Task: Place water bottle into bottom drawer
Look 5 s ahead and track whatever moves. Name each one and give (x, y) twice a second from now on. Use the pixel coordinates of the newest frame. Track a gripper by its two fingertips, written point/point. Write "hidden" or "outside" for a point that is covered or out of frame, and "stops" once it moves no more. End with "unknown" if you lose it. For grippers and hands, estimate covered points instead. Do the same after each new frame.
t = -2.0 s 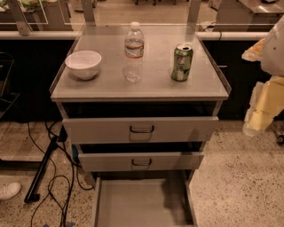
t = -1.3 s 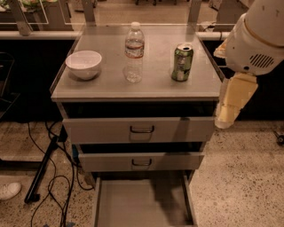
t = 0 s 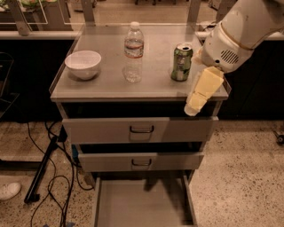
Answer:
robot gripper: (190, 113)/(193, 59) (188, 111)/(193, 59) (178, 106)/(188, 59) (173, 105)/(186, 59) (164, 103)/(180, 59) (152, 99)/(171, 58) (141, 96)/(163, 58) (128, 84)/(154, 51) (123, 72)/(151, 42) (125, 66)/(151, 37) (126, 59)/(150, 32)

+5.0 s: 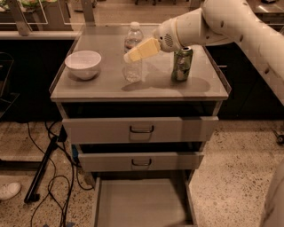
clear plastic water bottle: (134, 54) (134, 54) (134, 54) (133, 54) (130, 55) (131, 55) (131, 55) (133, 53) (137, 58) (152, 73) (157, 78)
robot gripper: (126, 59)/(150, 32) (116, 55)/(139, 30) (114, 54)/(136, 29) (115, 50)/(131, 32) (118, 45)/(127, 35) (119, 45)/(127, 35) (119, 44)/(127, 35) (121, 42)/(129, 33) (125, 46)/(133, 36) (141, 62)/(147, 52) (146, 67)/(152, 57)

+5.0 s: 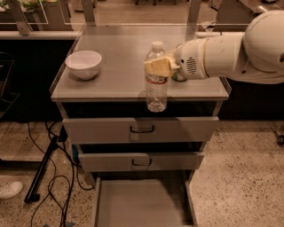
clear plastic water bottle: (157, 78) (158, 90) (159, 101) (159, 103) (160, 109) (160, 113) (160, 124) (160, 130) (158, 134) (155, 143) (158, 142)
robot gripper: (146, 67)/(152, 57) (148, 78)/(155, 68) (150, 90)/(158, 80) (150, 92)/(159, 82) (151, 98)/(162, 89) (151, 102)/(163, 93) (151, 113)/(166, 105) (151, 119)/(166, 111) (149, 123)/(166, 116) (147, 131)/(164, 125) (150, 131)/(168, 126)

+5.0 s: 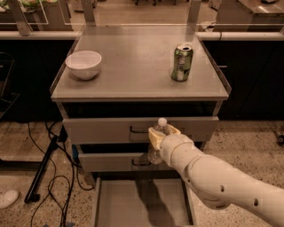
clear plastic water bottle: (158, 142) (155, 149) (153, 155) (152, 159) (152, 164) (152, 170) (154, 174) (150, 177) (148, 181) (147, 183) (146, 185)
robot gripper: (150, 131)/(168, 126) (148, 137)/(166, 134) (146, 143)/(164, 141) (146, 147)/(163, 146) (146, 151)/(164, 151) (147, 157)/(164, 158) (149, 161)/(166, 162) (146, 164)/(162, 167) (146, 167)/(160, 171) (145, 169)/(159, 174) (145, 171)/(159, 175)

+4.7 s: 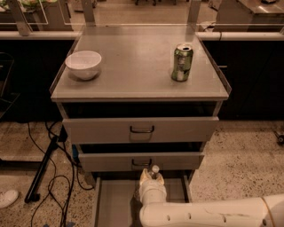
clear plastic water bottle: (147, 184) (146, 185) (147, 183) (146, 180) (143, 180) (142, 181) (141, 183) (141, 185) (140, 189) (138, 191) (138, 192)
robot gripper: (145, 170)/(159, 175) (145, 171)/(159, 176) (147, 169)/(161, 174) (148, 166)/(161, 172) (145, 166)/(158, 172) (145, 168)/(156, 173) (145, 169)/(155, 174) (144, 172)/(155, 177) (143, 175)/(154, 180) (142, 177)/(153, 183) (141, 178)/(153, 184)

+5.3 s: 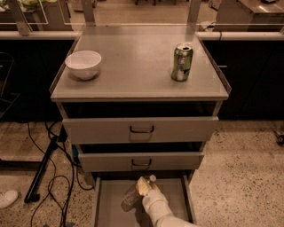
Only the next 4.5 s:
clear plastic water bottle: (138, 192) (139, 197) (138, 201) (137, 202) (137, 202) (138, 202) (140, 201) (142, 202) stops
robot gripper: (141, 178)/(153, 184) (141, 184)/(153, 190) (141, 188)/(153, 194) (140, 189)/(152, 196) (140, 189)/(152, 196) (141, 189)/(152, 197) stops

